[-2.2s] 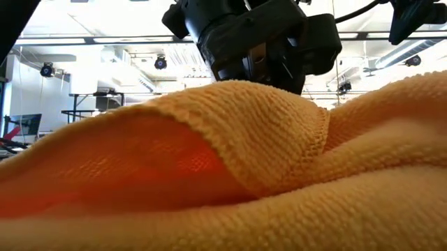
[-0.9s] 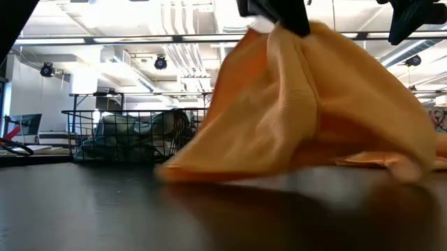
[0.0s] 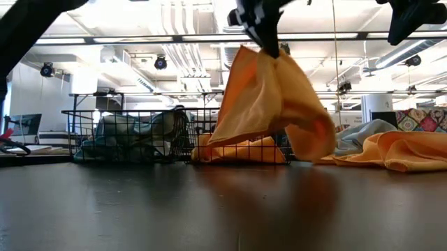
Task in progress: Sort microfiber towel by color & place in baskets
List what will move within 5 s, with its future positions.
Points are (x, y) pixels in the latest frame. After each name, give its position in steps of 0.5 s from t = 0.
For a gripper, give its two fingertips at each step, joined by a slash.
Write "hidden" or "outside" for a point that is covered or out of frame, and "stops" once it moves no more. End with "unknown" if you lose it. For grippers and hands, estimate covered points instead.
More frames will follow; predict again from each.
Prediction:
orange microfiber towel: (274, 106) (272, 89) (261, 99) (249, 109) (239, 125) (241, 136) stops
robot's left gripper: (276, 51)/(276, 51) (258, 58)/(258, 58) (248, 68)/(248, 68) (239, 77)/(239, 77) (237, 76)/(240, 77) (229, 67)/(234, 66) (213, 8)/(217, 1) outside outside (136, 32)/(138, 22) (163, 39)/(165, 26)
robot's right gripper: (390, 41)/(392, 43) (393, 53)/(395, 55) (401, 72)/(403, 73) (402, 73)/(404, 74) (402, 73)/(404, 74) (401, 73)/(403, 74) (398, 72)/(401, 73) (399, 72)/(401, 73) (399, 72)/(401, 73) (399, 72)/(401, 73) (385, 72)/(387, 72)

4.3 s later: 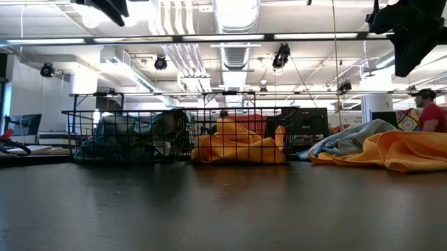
robot's left gripper: (124, 25)/(128, 18) (156, 36)/(158, 24) (169, 25)/(170, 13) outside stops
robot's right gripper: (399, 72)/(401, 73) (395, 73)/(398, 74) (386, 71)/(388, 70) (393, 67)/(396, 67) (404, 66)/(408, 67) (419, 85)/(423, 86) (396, 74)/(403, 78) (399, 76)/(404, 81) (414, 94)/(416, 93) (383, 92)/(388, 92) (379, 121)/(388, 120)

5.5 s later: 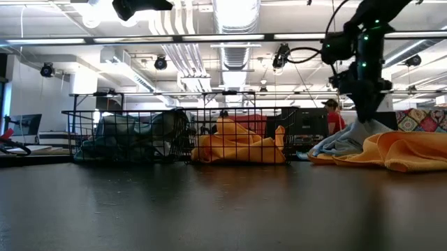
gray-blue microfiber towel: (349, 140) (346, 142) (345, 142) (346, 141) (347, 141) (348, 143) (348, 145) (346, 145) (343, 142) (322, 125) (287, 98)
robot's left gripper: (171, 3)/outside (171, 4)/outside (171, 4)/outside (170, 5)/outside (170, 6)/outside (170, 7)/outside (170, 7)/outside (170, 7)/outside (170, 8)/outside (167, 14)/(167, 3) outside
robot's right gripper: (360, 123)/(365, 122) (351, 128)/(352, 127) (339, 126)/(340, 124) (344, 125)/(344, 124) (355, 127)/(355, 126) (378, 139)/(377, 138) (387, 149)/(386, 147) (384, 149)/(384, 149) (357, 135)/(357, 135) (302, 89)/(302, 89) (267, 54)/(267, 54)

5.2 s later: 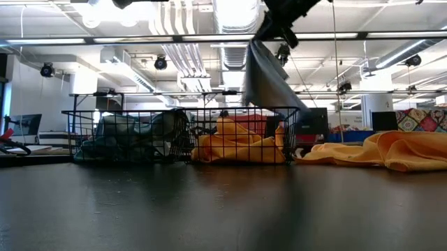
gray-blue microfiber towel: (271, 84) (242, 76) (213, 68) (177, 61) (161, 68) (155, 84) (153, 96) (156, 101) (158, 103) (159, 106) (160, 107)
robot's right gripper: (255, 39)/(255, 39) (235, 17)/(235, 17) (213, 14)/(213, 14) outside (171, 5)/(171, 5) (160, 29)/(160, 29) (160, 42)/(160, 42) (175, 65)/(175, 65) (177, 80)/(180, 83) (188, 70)/(192, 79) (237, 72)/(240, 76)

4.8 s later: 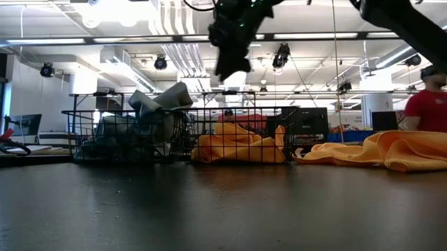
robot's left gripper: outside outside outside outside outside outside outside outside (145, 1)/outside (151, 6)/outside (150, 4)/outside
robot's right gripper: (217, 69)/(220, 76) (259, 67)/(263, 70) (274, 49)/(278, 54) (318, 74)/(320, 78) (330, 107)/(332, 105) (329, 125)/(333, 125) (343, 137)/(348, 138) (343, 154)/(350, 154) (343, 161)/(350, 162) (345, 163)/(349, 164) (347, 163)/(347, 163)

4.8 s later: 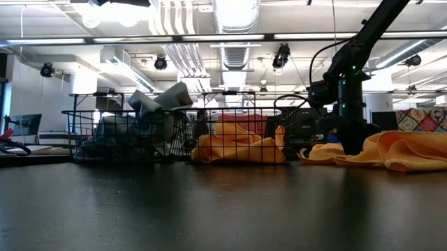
orange microfiber towel: (335, 154) (332, 154) (321, 140) (321, 114) (301, 80) (291, 69) (276, 65) (252, 79) (250, 102) (249, 109) (249, 108)
robot's right gripper: (347, 163)/(348, 164) (343, 158)/(343, 158) (332, 123)/(332, 123) (319, 79)/(319, 79) (305, 41)/(305, 41) (296, 33)/(296, 33) (282, 25)/(282, 26) (262, 36)/(262, 36) (255, 63)/(255, 64) (254, 74)/(254, 74) (253, 72)/(253, 73)

